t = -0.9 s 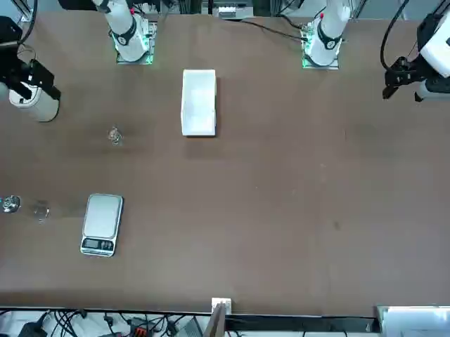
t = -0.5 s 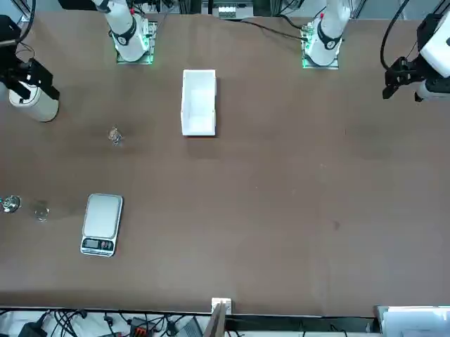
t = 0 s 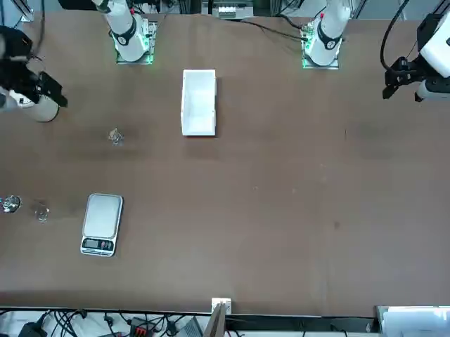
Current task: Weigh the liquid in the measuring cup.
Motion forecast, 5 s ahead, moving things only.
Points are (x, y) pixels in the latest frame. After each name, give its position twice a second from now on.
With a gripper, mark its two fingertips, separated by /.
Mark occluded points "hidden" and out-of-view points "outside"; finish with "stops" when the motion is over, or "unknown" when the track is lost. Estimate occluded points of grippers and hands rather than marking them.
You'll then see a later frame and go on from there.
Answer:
small clear glass measuring cup: (116, 136) (116, 136) (116, 136) (116, 136) (116, 136) (116, 136) (116, 136) (116, 136) (115, 133) (105, 144) (86, 168)
left gripper: outside (51, 132)/(69, 143) (87, 135)/(96, 151) (109, 144)/(111, 136) (118, 147)/(119, 127) (116, 144)/(119, 128) (115, 143)/(118, 129) (114, 141)/(117, 130) (111, 137)/(115, 128) (102, 148)/(105, 139) (84, 173)/(85, 163)

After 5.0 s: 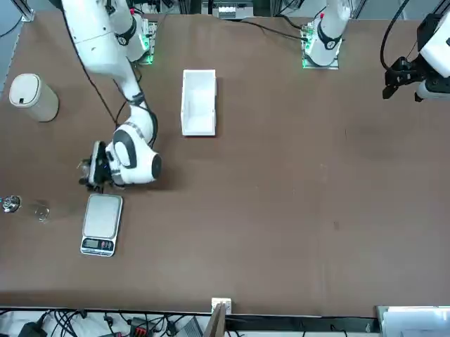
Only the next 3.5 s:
small clear glass measuring cup: (86, 168) (88, 189) (91, 210) (96, 211) stops
left gripper: (84, 173)/(85, 163) (88, 193)/(87, 184) (91, 214)/(89, 205) (97, 218)/(93, 203) (101, 222)/(96, 202) (112, 218)/(103, 199) (64, 188)/(51, 174) (15, 158)/(0, 150)

